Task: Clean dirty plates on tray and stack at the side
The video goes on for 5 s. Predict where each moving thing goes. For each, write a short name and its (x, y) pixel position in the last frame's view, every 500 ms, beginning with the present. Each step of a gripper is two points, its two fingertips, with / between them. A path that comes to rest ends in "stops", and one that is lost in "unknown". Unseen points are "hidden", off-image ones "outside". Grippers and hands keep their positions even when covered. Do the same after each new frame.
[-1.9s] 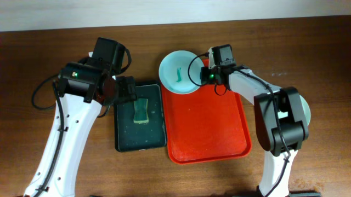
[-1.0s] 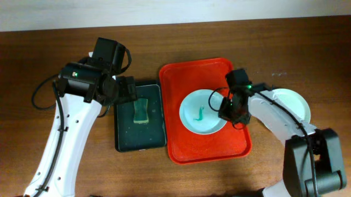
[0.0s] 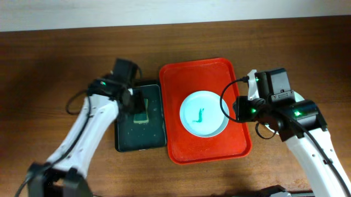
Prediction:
green and yellow sponge: (141, 111) (141, 111) (139, 117) (138, 119) (136, 121) (138, 122) (158, 119) (179, 117) (197, 115) (203, 117) (188, 116)
robot's left gripper: (124, 111)/(140, 107) (138, 126)/(138, 126) (130, 109)/(144, 107) (132, 117)/(137, 117) (134, 122)/(137, 122) (134, 107)/(134, 107) (139, 97)/(139, 97) (196, 103)/(196, 103) (198, 109)/(198, 109) (210, 116)/(210, 116) (181, 113)/(181, 113)
robot's right gripper: (233, 107)/(244, 107) (232, 108)/(242, 108) (232, 108)/(242, 108) (232, 108)/(242, 108) (232, 110)/(243, 110) (242, 107)/(252, 109) (230, 114)/(239, 116) (232, 110)/(238, 111) (225, 115)/(227, 115) (226, 118)/(227, 118) (224, 119)/(224, 119)

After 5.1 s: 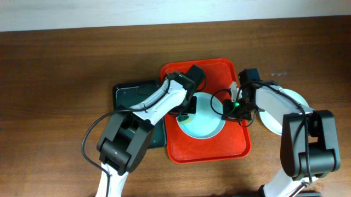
light blue plate: (201, 115) (203, 114) (201, 115) (200, 115) (201, 117) (204, 118) (201, 109) (166, 102) (142, 102) stops
green and yellow sponge: (185, 115) (205, 119) (197, 122) (171, 112) (137, 99) (140, 116) (140, 118) (140, 118) (140, 118) hidden hidden
robot's left gripper: (183, 113)/(183, 113) (216, 119)/(216, 119) (195, 122)/(195, 122) (176, 108)/(176, 108) (135, 92)/(135, 92) (133, 114)/(146, 113) (111, 105)/(142, 102) (62, 122)/(94, 105) (62, 127)/(95, 111) stops
robot's right gripper: (224, 119)/(224, 119) (226, 119)/(226, 119) (223, 120)/(224, 120) (223, 120)/(223, 120) (224, 120)/(224, 120) (225, 119)/(225, 119) (234, 109)/(235, 109) (185, 93)/(185, 93) (166, 93)/(166, 93) stops

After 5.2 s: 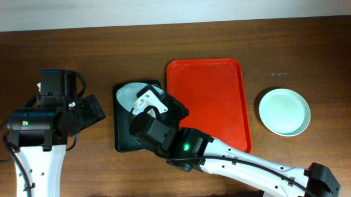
light blue plate: (141, 101) (219, 86) (288, 97) (286, 112) stops
robot's left gripper: (62, 127)/(95, 111) (62, 127)/(95, 111) (62, 127)/(95, 111) (62, 127)/(95, 111) (62, 127)/(95, 111) (62, 127)/(95, 111) (62, 128)/(95, 111) (62, 128)/(95, 111) (62, 128)/(95, 111) (55, 112)/(87, 93) (61, 126)/(87, 112)
robot's right gripper: (168, 94)/(168, 93) (225, 88)/(225, 88) (313, 124)/(313, 124) (297, 112)/(305, 122) (227, 122)/(253, 116) (228, 118)/(257, 98) (240, 138)/(270, 125) (233, 124)/(260, 115) stops

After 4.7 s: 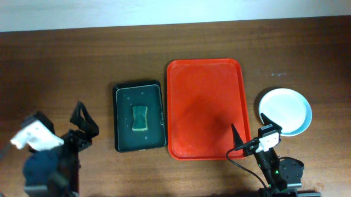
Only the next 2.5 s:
robot's left gripper: (50, 121)/(79, 103) (65, 128)/(89, 117) (77, 134)/(99, 122) stops

